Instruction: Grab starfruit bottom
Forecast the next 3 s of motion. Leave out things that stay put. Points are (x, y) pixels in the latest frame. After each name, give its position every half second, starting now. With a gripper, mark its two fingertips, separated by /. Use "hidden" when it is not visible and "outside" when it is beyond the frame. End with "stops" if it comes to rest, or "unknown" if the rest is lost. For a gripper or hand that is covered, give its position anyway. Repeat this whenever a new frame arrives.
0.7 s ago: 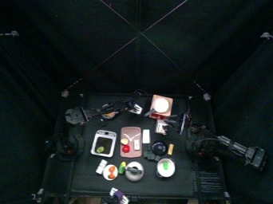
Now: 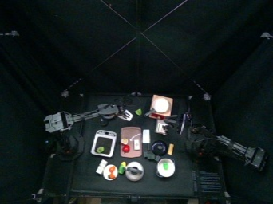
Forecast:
robot's left gripper: (127, 112)/(134, 116) (118, 120)/(125, 126) (105, 132)/(114, 137) (98, 141)/(106, 148) (101, 147)/(108, 153) stops

